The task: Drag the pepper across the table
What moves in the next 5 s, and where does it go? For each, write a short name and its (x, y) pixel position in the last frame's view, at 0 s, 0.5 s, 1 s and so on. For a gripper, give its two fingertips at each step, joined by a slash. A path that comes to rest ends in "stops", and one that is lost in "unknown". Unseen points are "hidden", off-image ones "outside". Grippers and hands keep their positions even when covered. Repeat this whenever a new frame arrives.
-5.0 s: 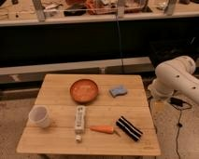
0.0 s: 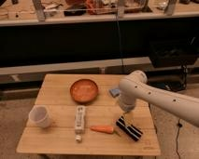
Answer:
robot's right gripper: (126, 126)/(116, 107) (125, 129)/(116, 109) (124, 133)/(116, 113) (125, 137)/(118, 115) (123, 138)/(117, 117) (121, 139)/(116, 117) (119, 139)/(116, 117) (119, 138)/(116, 117) (118, 138)/(115, 117) (115, 138)/(111, 117) (111, 139)/(106, 119)

